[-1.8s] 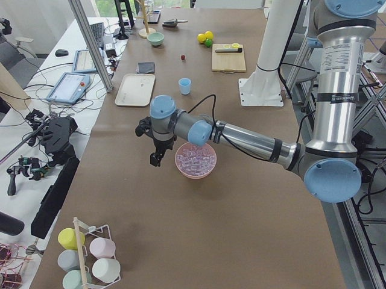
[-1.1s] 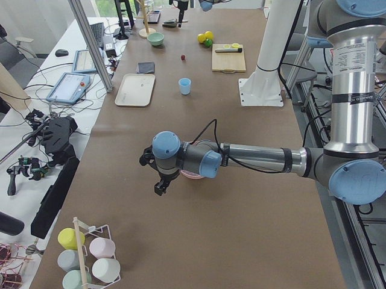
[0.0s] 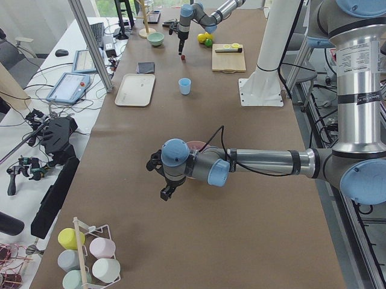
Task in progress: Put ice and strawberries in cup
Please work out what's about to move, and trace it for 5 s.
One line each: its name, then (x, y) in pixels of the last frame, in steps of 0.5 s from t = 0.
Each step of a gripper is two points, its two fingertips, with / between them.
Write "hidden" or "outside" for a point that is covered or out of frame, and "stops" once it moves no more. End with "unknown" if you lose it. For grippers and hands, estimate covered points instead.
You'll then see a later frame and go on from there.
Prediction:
small red strawberry: (183, 57) (183, 57) (183, 57) (179, 56) (176, 54) (172, 54) (175, 67) (178, 76) (181, 80) (184, 84) (185, 85)
robot's left gripper: (169, 196)/(182, 180) (169, 196)/(182, 180) (168, 195)/(181, 179) (168, 196)/(181, 180) (167, 201)/(180, 185) (161, 200)/(175, 184) (162, 196)/(174, 179) (162, 196)/(174, 179) (161, 195)/(173, 178) (161, 194)/(173, 178) (159, 193)/(169, 174)
robot's right gripper: (180, 55)/(182, 49) (180, 58)/(182, 53) (181, 60)/(182, 55) (182, 60)/(183, 57) (175, 54)/(176, 52) (171, 56)/(172, 54) (174, 68)/(176, 66) (176, 78)/(178, 76) (177, 79)/(179, 76) (177, 79)/(182, 72) (178, 67)/(182, 60)

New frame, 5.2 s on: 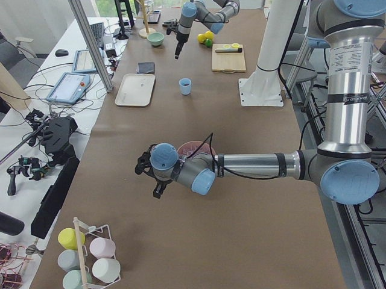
robot's left gripper: (160, 193)/(169, 174) (158, 198)/(171, 181) (163, 205)/(175, 186) (167, 212)/(179, 192) stops
robot's right gripper: (176, 60)/(180, 53) (175, 42)/(176, 35) (182, 26)/(181, 19) (196, 17)/(196, 11) (198, 11)/(200, 6) (199, 6)/outside (197, 5)/outside (196, 6)/outside stops

